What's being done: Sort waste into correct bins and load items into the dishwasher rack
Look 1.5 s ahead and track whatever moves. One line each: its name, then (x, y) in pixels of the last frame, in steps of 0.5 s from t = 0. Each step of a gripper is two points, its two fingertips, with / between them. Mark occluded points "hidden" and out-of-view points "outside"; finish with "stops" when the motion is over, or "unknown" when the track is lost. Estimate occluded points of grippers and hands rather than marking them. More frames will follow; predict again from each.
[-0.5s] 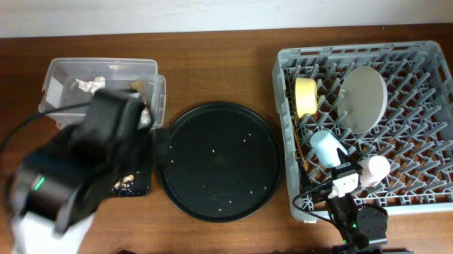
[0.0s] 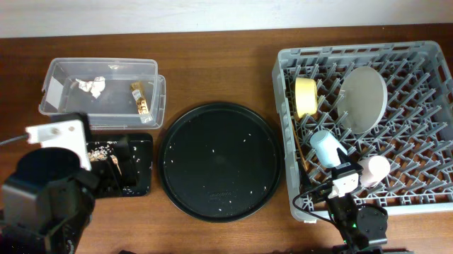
robot's left gripper: (75, 149)/(130, 141) (113, 159)/(154, 158) (122, 162)/(159, 161) (122, 162)/(159, 161)

